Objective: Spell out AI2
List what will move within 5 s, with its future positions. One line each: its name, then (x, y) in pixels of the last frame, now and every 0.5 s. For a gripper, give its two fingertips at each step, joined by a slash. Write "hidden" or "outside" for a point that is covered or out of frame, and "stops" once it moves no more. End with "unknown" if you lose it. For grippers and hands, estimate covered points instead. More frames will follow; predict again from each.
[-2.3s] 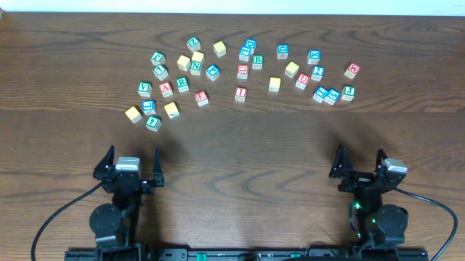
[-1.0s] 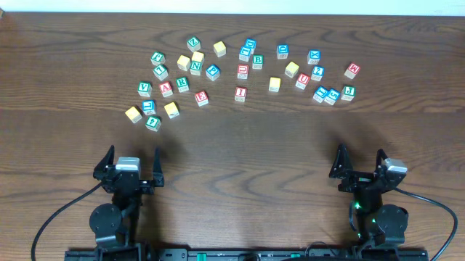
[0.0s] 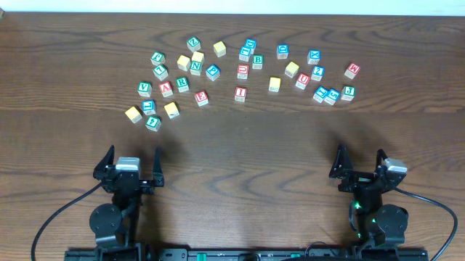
robot's left gripper: (115, 146)/(155, 149) (118, 146)/(158, 149) (111, 108)/(153, 115) (109, 66)/(148, 67) (117, 55)/(152, 53) (144, 77)/(167, 68) (153, 85)/(171, 78) (156, 90)/(173, 83) (157, 90)/(171, 84) (160, 88)/(168, 84) (159, 88)/(166, 84)

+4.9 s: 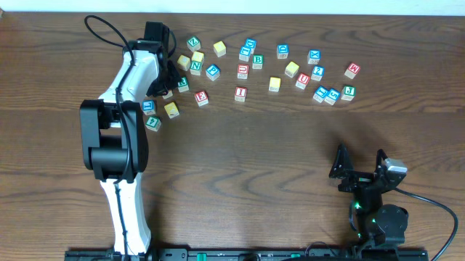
red letter A block: (166, 91) (162, 74) (196, 103) (215, 118) (226, 120) (229, 124) stops
robot's left gripper: (160, 89)/(167, 85) (156, 71)/(164, 67) (198, 102)/(207, 102) (207, 111)/(216, 111) (224, 120)/(232, 121) (226, 119)/(234, 120) (227, 117)/(235, 118) (226, 119)/(234, 120) (225, 119)/(236, 121) (222, 119)/(239, 121) (204, 81)/(224, 81)

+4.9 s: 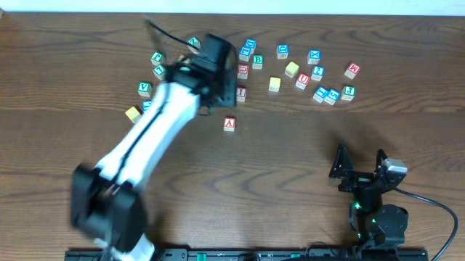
robot's left gripper: (213, 91)/(232, 92) (191, 74)/(211, 73) (216, 80)/(235, 82) (211, 77)/(230, 80) (161, 69)/(183, 68) (122, 77)/(143, 73) (95, 86)/(117, 79) (86, 88)/(125, 77) stops
robot's right gripper: (342, 145)/(377, 149) (342, 144)/(378, 149) (340, 144)/(375, 148) (321, 137)/(355, 132) (290, 76)/(317, 67) (228, 65)/(259, 54) (213, 69)/(239, 61) (216, 76)/(240, 73) (222, 78)/(242, 78) (228, 90)/(247, 90) (234, 94)/(245, 94)

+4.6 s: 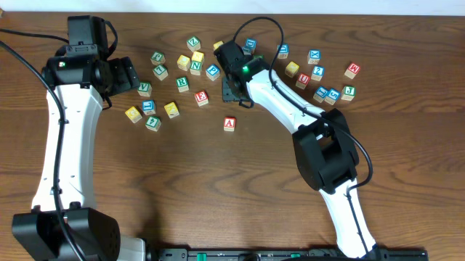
robot's right gripper: (231, 93)/(247, 93) (236, 93)/(244, 93) (246, 96)/(252, 96) (243, 114)/(250, 113) (238, 123)/(246, 122) (237, 115)/(246, 115) (243, 112)/(252, 112) (243, 116)/(253, 116) (244, 115)/(251, 115) (249, 107)/(256, 107) (247, 110)/(255, 110)

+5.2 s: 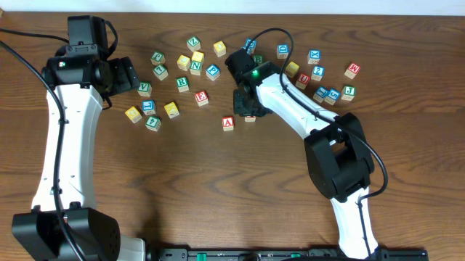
robot's right gripper: (247, 110)/(254, 110) (243, 111)/(258, 111) (234, 108)/(250, 105) (217, 121)/(231, 118) (220, 122)/(234, 119) (224, 121)/(232, 119) (230, 111)/(239, 110) (223, 110)/(233, 108) (211, 119)/(219, 115) (217, 130)/(224, 126) (224, 125)/(232, 122)

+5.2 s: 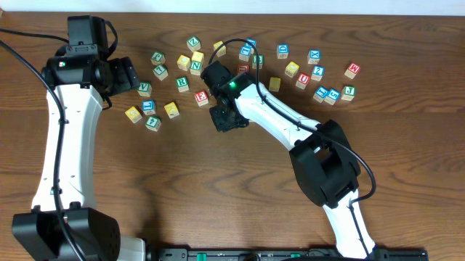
robot's right gripper: (225, 125)/(233, 122) (228, 126)/(236, 123) (232, 122)/(240, 119) (250, 110)/(250, 110) (267, 110)/(267, 110) (260, 113)/(260, 113) (253, 109)/(253, 109) (255, 113)/(255, 113) (255, 123)/(255, 123) (251, 125)/(251, 125) (250, 123)/(250, 123)

